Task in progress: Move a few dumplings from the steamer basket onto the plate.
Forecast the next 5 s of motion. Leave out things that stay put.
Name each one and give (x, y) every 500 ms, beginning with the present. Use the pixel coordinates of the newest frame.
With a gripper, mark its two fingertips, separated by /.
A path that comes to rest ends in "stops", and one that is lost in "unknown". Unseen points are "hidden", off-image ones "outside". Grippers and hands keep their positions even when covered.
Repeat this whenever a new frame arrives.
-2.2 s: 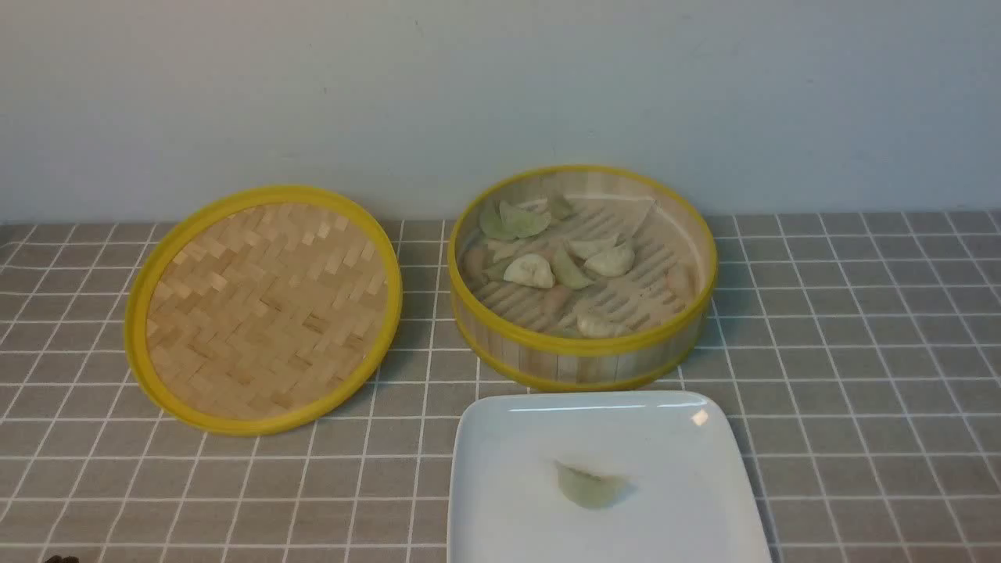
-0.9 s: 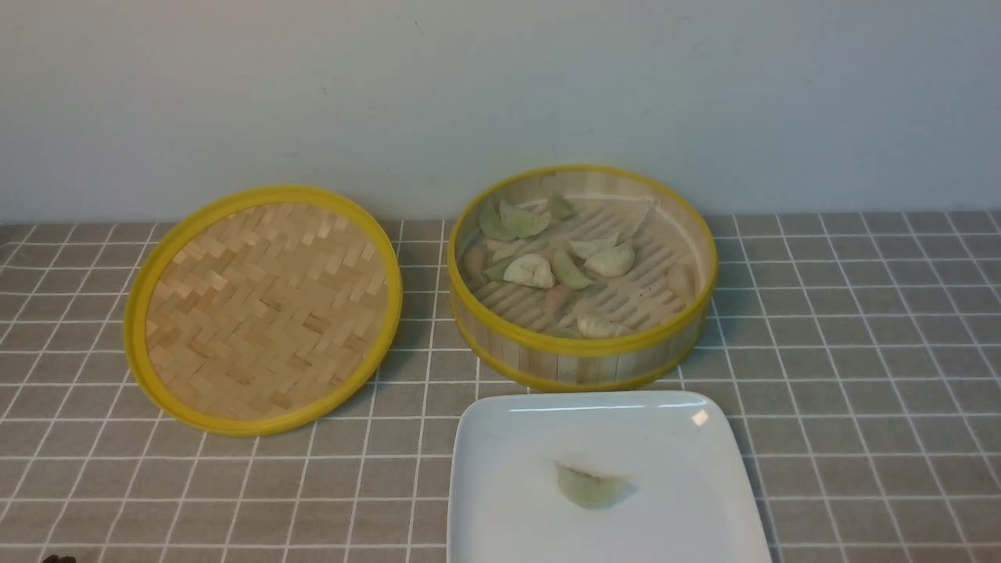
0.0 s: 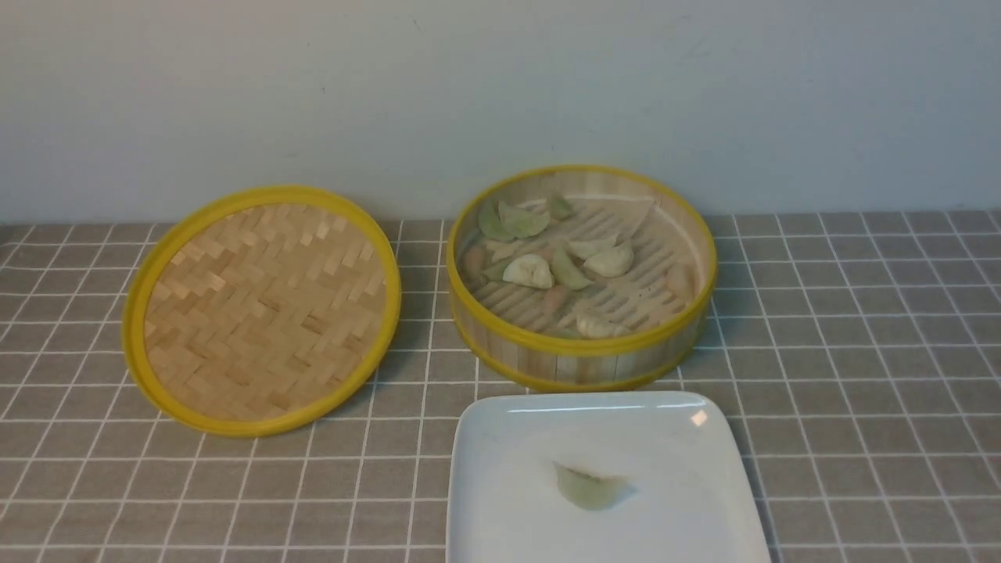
pink dumpling: (555, 302) (555, 302) (555, 302) (555, 302) (555, 302) (555, 302) hidden (535, 478) (513, 475) stops
robot's left gripper: outside (286, 318)/(286, 318) (533, 288)/(533, 288) (563, 264)/(564, 265) (534, 302)/(565, 319) (545, 304)/(560, 312) (572, 281)/(592, 290) (528, 473)/(552, 490) (463, 365)/(469, 368) (249, 360)/(249, 360) (234, 383)/(234, 383)
robot's right gripper: outside outside outside outside outside outside outside (999, 230)/outside (819, 161)/(822, 161) (613, 250)/(638, 242) (597, 329)/(634, 313)

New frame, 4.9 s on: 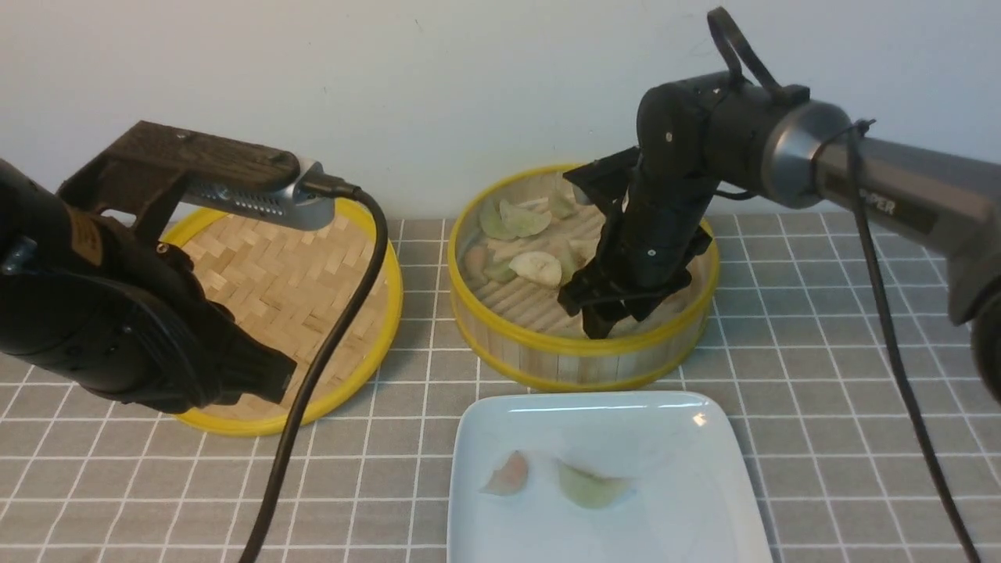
white dumpling: (602, 325) (614, 324) (653, 377) (674, 480) (673, 510) stops
robot's left gripper: (234, 383)/(234, 383) (234, 384)/(234, 384) (238, 376)/(238, 376) (241, 373)/(241, 373) (247, 361)/(247, 361) (258, 342)/(258, 342) (212, 347)/(212, 347) (58, 409)/(58, 409) (6, 371)/(6, 371) outside outside
robot's right gripper: (597, 328)/(634, 312) (602, 337)/(618, 330) (629, 298)/(651, 293) (628, 445)/(671, 438) (747, 303)/(782, 293) outside outside outside outside outside outside

